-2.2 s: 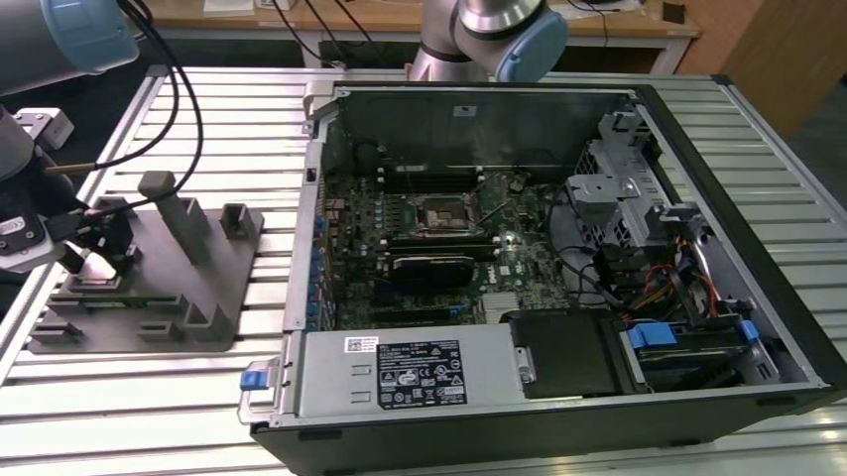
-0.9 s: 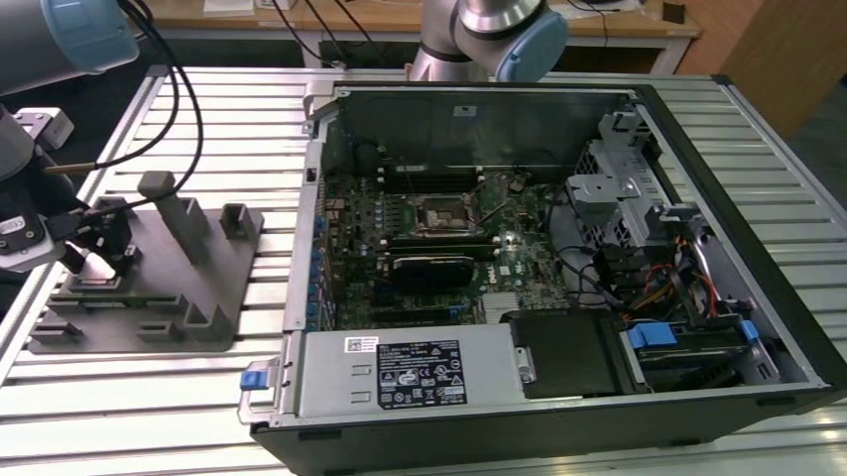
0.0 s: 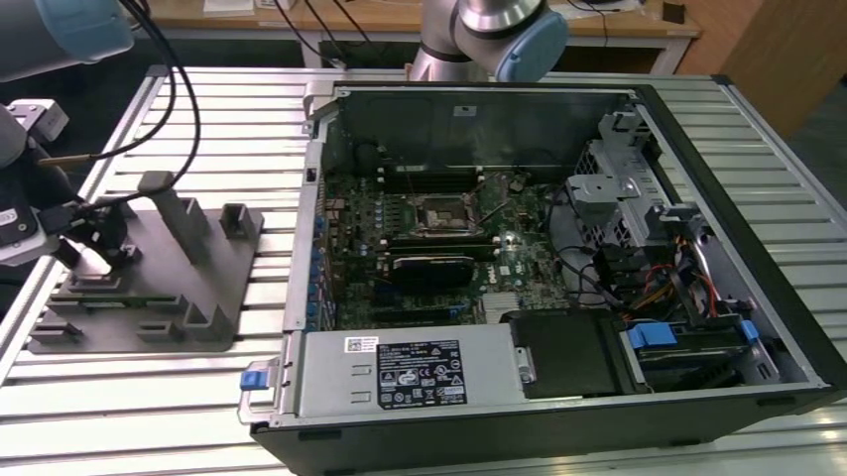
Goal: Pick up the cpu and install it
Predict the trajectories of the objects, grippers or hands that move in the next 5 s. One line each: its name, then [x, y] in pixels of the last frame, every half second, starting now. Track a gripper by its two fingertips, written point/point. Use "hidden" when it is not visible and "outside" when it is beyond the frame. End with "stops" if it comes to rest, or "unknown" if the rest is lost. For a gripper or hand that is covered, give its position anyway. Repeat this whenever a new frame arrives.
silver square CPU: [97, 262] [91, 255] [82, 247] [70, 236] [59, 224] [49, 212] [39, 199] [28, 185] [17, 170] [5, 155] [2, 147]
gripper: [119, 262]/[82, 262] [115, 257]/[77, 258] [110, 251]/[72, 252] [99, 238]/[59, 239] [88, 224]/[47, 224] [80, 212]/[37, 213] [71, 199]/[27, 200] [61, 185]/[16, 185] [51, 169]/[5, 170] [41, 154]/outside [35, 143]/outside

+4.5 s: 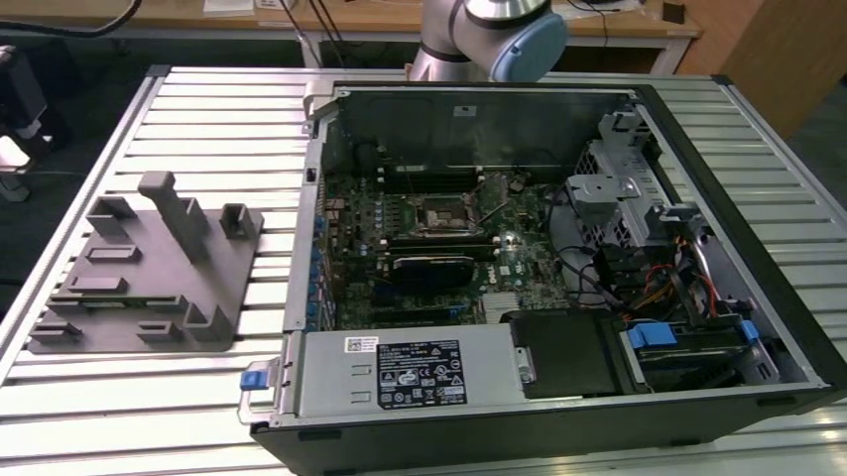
silver square CPU: [5, 155] [2, 147] [4, 143] [15, 143] [26, 143] [45, 143] [77, 142] [100, 141] [124, 141] [151, 141] [179, 141]
gripper: [41, 154]/outside [35, 143]/outside [35, 142]/outside [43, 143]/outside [60, 142]/[12, 143] [82, 142]/[33, 143] [107, 142]/[59, 143] [132, 142]/[84, 143] [156, 142]/[109, 143] [181, 142]/[134, 143] [206, 142]/[159, 143]

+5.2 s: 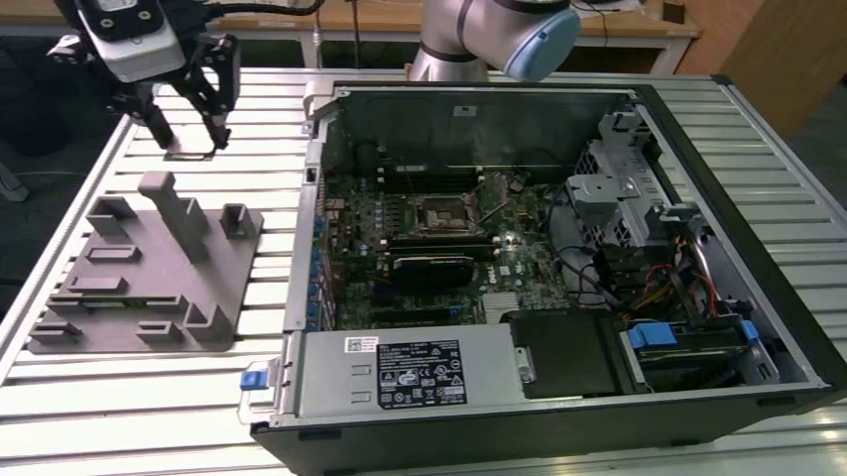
silver square CPU: [191, 141] [213, 141] [237, 141] [263, 141] [288, 140] [312, 140] [329, 140] [351, 139] [360, 140] [371, 145] [387, 148]
gripper: [215, 142]/[169, 143] [239, 142]/[193, 142] [263, 142]/[217, 142] [287, 142]/[241, 142] [310, 142]/[264, 142] [334, 142]/[288, 142] [353, 142]/[308, 142] [372, 142]/[327, 142] [381, 143]/[336, 143] [391, 147]/[346, 147] [404, 150]/[361, 150]

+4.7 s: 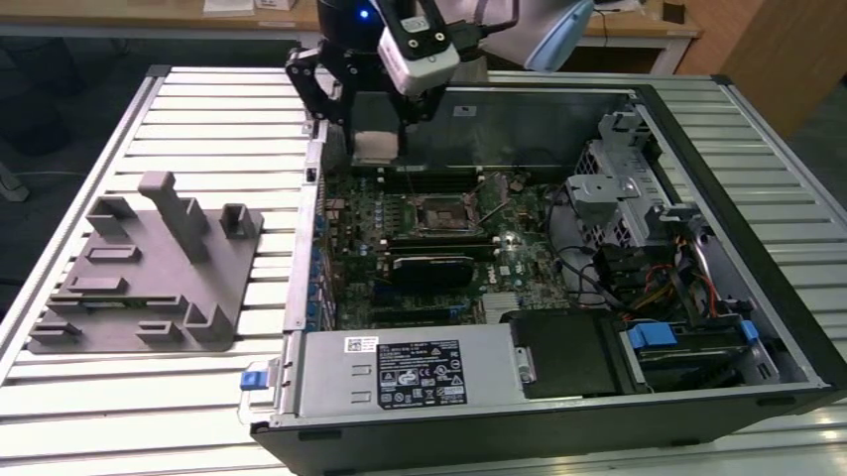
silver square CPU: [376, 147] [394, 148] [413, 150] [431, 151] [446, 153] [448, 158] [450, 161] [453, 165] [455, 170] [457, 174] [458, 176]
gripper: [395, 149]/[352, 148] [411, 151]/[368, 151] [431, 153]/[388, 153] [450, 155]/[408, 154] [465, 156]/[423, 155] [466, 159]/[425, 158] [467, 163]/[426, 162] [470, 166]/[429, 166] [472, 171]/[433, 171] [474, 175]/[435, 176] [475, 178]/[437, 179]

